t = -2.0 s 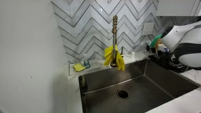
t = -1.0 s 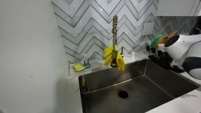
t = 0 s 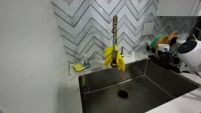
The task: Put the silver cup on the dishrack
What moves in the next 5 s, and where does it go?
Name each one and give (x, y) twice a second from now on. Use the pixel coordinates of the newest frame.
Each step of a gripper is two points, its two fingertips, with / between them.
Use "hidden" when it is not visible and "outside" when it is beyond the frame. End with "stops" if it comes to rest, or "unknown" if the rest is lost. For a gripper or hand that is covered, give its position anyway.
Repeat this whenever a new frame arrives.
silver cup: hidden hidden hidden hidden hidden hidden hidden hidden hidden (193, 72) (185, 68)
gripper: outside outside outside outside outside outside outside outside outside (200, 73)/outside (178, 62)/(184, 71)

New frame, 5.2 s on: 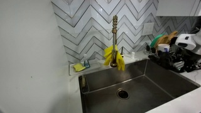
silver cup: (179, 66) (176, 63) (172, 60) (170, 57) (171, 53) (172, 48) (173, 48) (176, 47) (180, 47) (180, 47) (181, 48)
gripper: (175, 62)/(181, 70) (173, 61)/(178, 69) (167, 56)/(170, 64) (165, 53)/(167, 61) (165, 50)/(167, 59) (169, 43)/(169, 51) (169, 43)/(169, 51) (174, 42)/(174, 50) (178, 43)/(178, 50) (178, 43)/(177, 50) (180, 44)/(180, 51)

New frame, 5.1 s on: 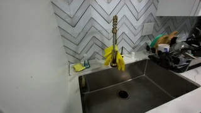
silver cup: (182, 48) (181, 49) (178, 51) (176, 52) (172, 51) (172, 52) (172, 53) (172, 53) (172, 53) stops
gripper: (180, 44)/(180, 51) (180, 45)/(180, 53) (178, 47)/(178, 54) (174, 48)/(174, 55) (170, 48)/(171, 54) (170, 48)/(171, 55) (169, 49)/(170, 55) (169, 49)/(170, 56) (169, 49)/(170, 56) (170, 49)/(171, 56) (171, 50)/(171, 56)

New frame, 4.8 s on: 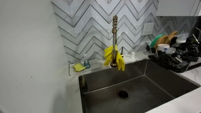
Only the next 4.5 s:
silver cup: (172, 54) (173, 55) (173, 56) (173, 58) (177, 64) stops
gripper: (170, 50)/(171, 56) (171, 51)/(171, 57) (170, 52)/(171, 58) (170, 52)/(171, 58) (174, 55)/(175, 63) (174, 56)/(175, 64) (174, 55)/(177, 63) (179, 53)/(185, 61) (181, 54)/(194, 62) (178, 50)/(195, 56)

